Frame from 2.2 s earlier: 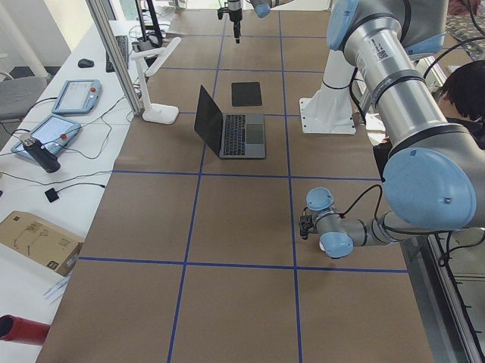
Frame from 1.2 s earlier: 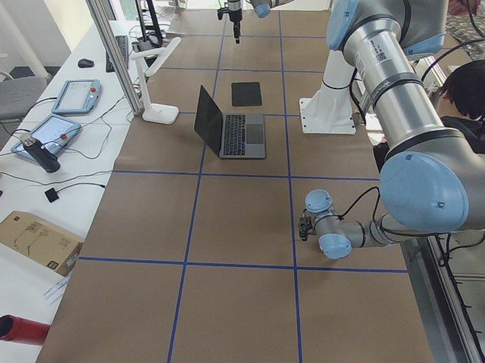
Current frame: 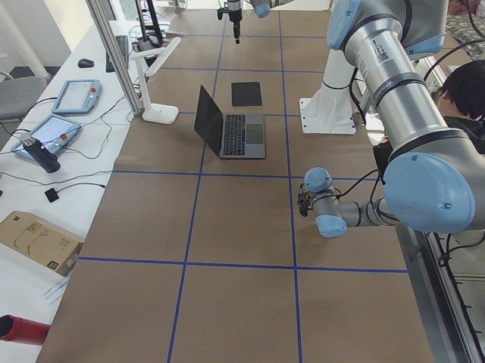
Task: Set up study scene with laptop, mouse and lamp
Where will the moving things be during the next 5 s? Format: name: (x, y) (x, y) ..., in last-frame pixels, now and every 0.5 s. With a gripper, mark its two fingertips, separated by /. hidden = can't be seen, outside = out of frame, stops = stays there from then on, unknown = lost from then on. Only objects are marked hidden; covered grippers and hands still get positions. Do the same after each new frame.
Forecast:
white computer mouse: hidden hidden hidden (257, 113) (251, 99) (246, 86) (246, 88) (246, 91) (247, 92) stops
robot's left gripper: (335, 222)/(334, 209) (315, 197)/(312, 184) (281, 157)/(277, 147) (259, 119)/(256, 110) (248, 98)/(245, 91) (248, 91)/(247, 84) (246, 95)/(246, 88) (248, 97)/(248, 91) (249, 98)/(248, 90) (249, 97)/(248, 87) (244, 89)/(242, 79)

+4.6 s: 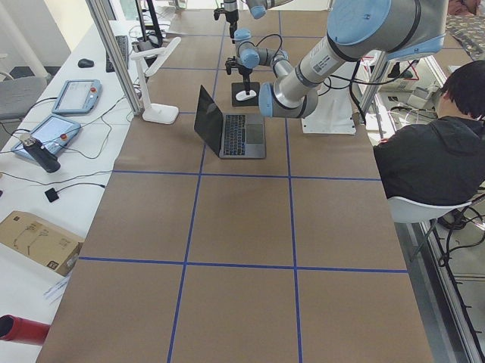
robot's left gripper: (248, 95)/(247, 85) (242, 92)/(241, 81) (243, 116)/(244, 103) (237, 154)/(241, 140) (223, 204)/(229, 185) (214, 256)/(222, 231) (218, 281)/(225, 254) (215, 275)/(221, 248) (214, 262)/(220, 236) stops
robot's right gripper: (235, 43)/(236, 36) (234, 40)/(235, 34) (236, 34)/(237, 28) (240, 21)/(241, 16) (240, 12)/(243, 7) (241, 12)/(243, 7) (246, 14)/(248, 8) (249, 15)/(251, 8) (248, 10)/(250, 3) (247, 3)/outside (247, 4)/outside

